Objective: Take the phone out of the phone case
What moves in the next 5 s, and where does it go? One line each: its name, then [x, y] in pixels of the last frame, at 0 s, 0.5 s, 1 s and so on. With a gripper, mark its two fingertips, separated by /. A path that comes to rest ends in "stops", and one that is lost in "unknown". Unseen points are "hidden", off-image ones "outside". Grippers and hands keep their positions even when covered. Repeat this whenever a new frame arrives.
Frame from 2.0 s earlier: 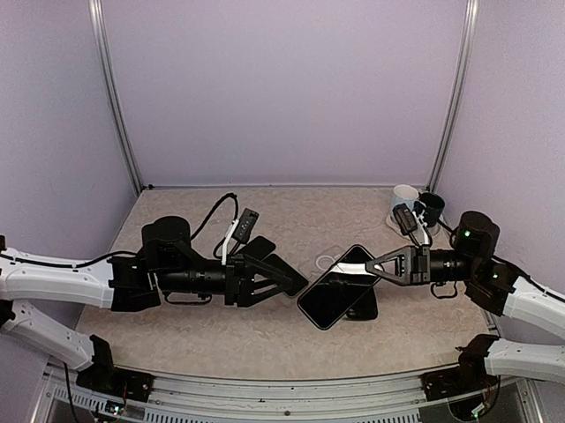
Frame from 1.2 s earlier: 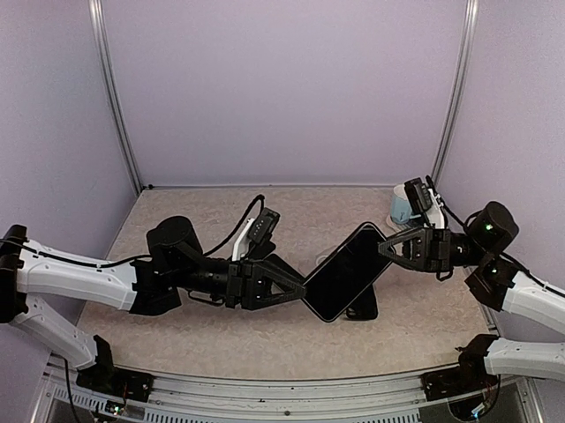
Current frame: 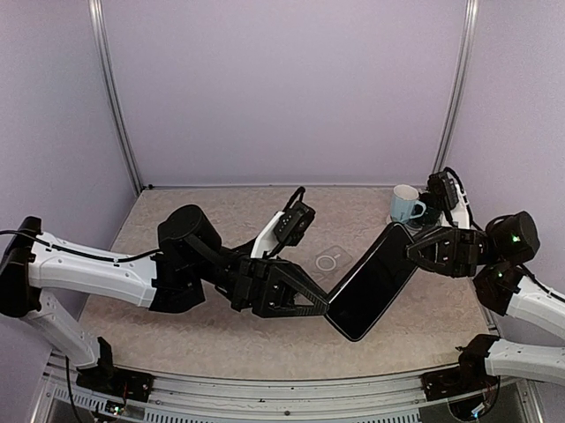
black phone with silver edge: [373, 281] [384, 280] [388, 274] [394, 253] [398, 238] [387, 257] [379, 264] [369, 264] [367, 252] [370, 231] [371, 217]
black phone case: [373, 281] [383, 280] [387, 274] [392, 254] [395, 239] [385, 257] [377, 266] [367, 267] [366, 255] [369, 235] [370, 222]
robot's left gripper: [331, 306]/[327, 308] [342, 304]/[337, 306] [345, 294]/[340, 296] [352, 272]/[348, 274] [369, 255]/[365, 261] [367, 288]/[372, 290] [359, 280]/[368, 281] [330, 253]/[353, 254] [255, 216]/[273, 197] [303, 222]/[316, 198] [330, 223]/[340, 199]
robot's right gripper: [404, 253]/[399, 252] [418, 251]/[412, 249] [423, 243]/[417, 243] [428, 226]/[422, 227] [420, 203]/[415, 205] [396, 214]/[393, 216] [388, 226]/[386, 229] [386, 228]/[385, 231] [389, 225]/[388, 229] [396, 212]/[395, 216] [397, 199]/[395, 203]

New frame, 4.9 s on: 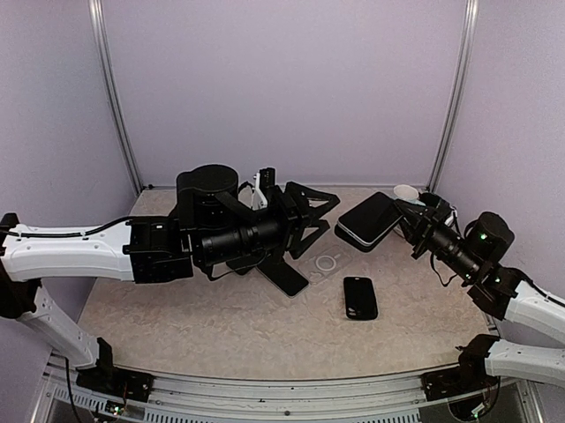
black phone with silver edge: [371, 219] [373, 214] [375, 211] [376, 210] [375, 210] [375, 209] [372, 212] [364, 222] [348, 224] [316, 223] [227, 238]
black phone case: [369, 223] [371, 218] [373, 215] [374, 214] [374, 213] [373, 213] [370, 217] [383, 237] [373, 261] [368, 272] [368, 272]
black phone case: [360, 298] [360, 298] [360, 298] [360, 298] [360, 298] [360, 298] [360, 298] [360, 298] [350, 300] [345, 301] [345, 301]
robot's left gripper: [327, 224]/[337, 200] [337, 226]/[346, 204] [343, 220]/[351, 199] [341, 223]/[353, 200] [341, 220]/[353, 199] [347, 212]/[355, 199] [359, 216]/[361, 213] [350, 224]/[351, 221] [334, 222]/[335, 220] [305, 227]/[307, 225] [222, 240]/[224, 238]
robot's right gripper: [396, 201]/[395, 205] [396, 196]/[394, 200] [399, 193]/[397, 197] [400, 191]/[398, 195] [399, 190]/[397, 194] [399, 185]/[397, 189] [392, 187]/[390, 191] [393, 184]/[383, 211] [386, 215]/[382, 232] [383, 213]/[383, 227] [380, 222]/[385, 231]

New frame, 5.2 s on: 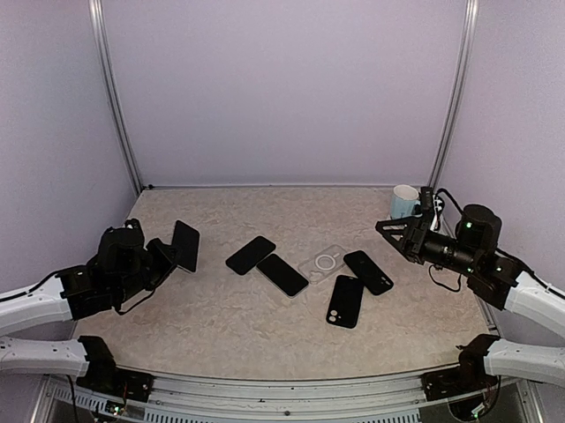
black phone with silver edge: [185, 246] [174, 260] [192, 268] [209, 268] [220, 272] stops
robot's left gripper: [178, 251]/[179, 249] [165, 267]/[166, 265] [185, 270]/[186, 269] [201, 272]/[203, 270] [217, 284]/[221, 281] [209, 285]/[221, 274] [185, 273]/[202, 261] [136, 246]/[160, 230] [111, 227]/[142, 216] [113, 232]/[141, 224] [120, 230]/[149, 226]
robot's right gripper: [378, 225]/[385, 233] [375, 227]/[383, 234] [377, 225]/[385, 231] [380, 223]/[388, 229] [381, 223]/[389, 229] [382, 225]/[390, 230] [378, 224]/[390, 228] [379, 210]/[395, 214] [392, 201]/[416, 202] [410, 211]/[443, 209] [419, 233]/[453, 227]

